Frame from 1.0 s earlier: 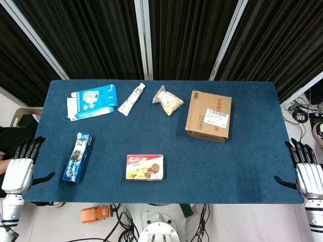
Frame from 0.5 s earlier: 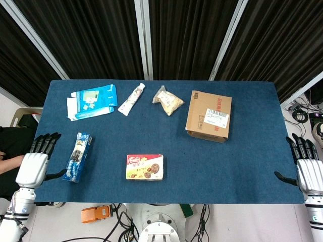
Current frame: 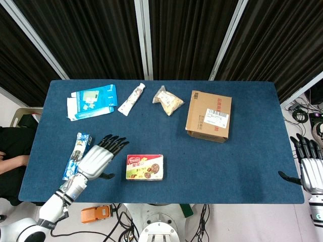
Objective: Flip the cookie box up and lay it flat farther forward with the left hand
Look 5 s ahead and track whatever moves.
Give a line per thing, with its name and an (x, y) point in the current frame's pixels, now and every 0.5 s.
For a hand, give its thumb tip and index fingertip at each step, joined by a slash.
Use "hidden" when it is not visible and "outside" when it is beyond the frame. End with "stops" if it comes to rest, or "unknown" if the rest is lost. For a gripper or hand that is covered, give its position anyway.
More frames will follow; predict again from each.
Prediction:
red and yellow cookie box: (145, 167) (145, 167) (145, 167) (145, 167) (146, 169) (148, 154) (155, 143) (155, 140) (150, 138) (143, 138) (138, 137)
left robot hand: (115, 175)/(129, 142) (145, 185)/(162, 154) (153, 183)/(167, 150) (154, 182)/(167, 150) (159, 180)/(167, 158) (160, 165)/(166, 142) (165, 152)/(167, 128) (163, 148)/(163, 126) (156, 146)/(156, 122) (146, 147)/(146, 116) (135, 149)/(139, 114)
right robot hand: (279, 171)/(290, 137) (281, 172)/(293, 137) (280, 172)/(292, 138) (279, 172)/(291, 138) (279, 173)/(290, 139) (279, 173)/(291, 139) (282, 173)/(294, 138) (284, 174)/(297, 139) stops

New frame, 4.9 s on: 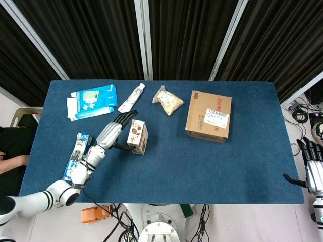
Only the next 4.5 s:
red and yellow cookie box: (138, 137) (140, 138) (140, 138) (140, 138) (141, 136) (150, 136) (154, 140) stops
left robot hand: (136, 148)/(138, 113) (130, 155)/(141, 119) (134, 152)/(148, 119) (138, 149)/(148, 122) (141, 146)/(147, 120) (148, 146)/(149, 119) (144, 151)/(149, 123) (131, 149)/(134, 117) (101, 147)/(99, 113) (69, 149)/(62, 114)

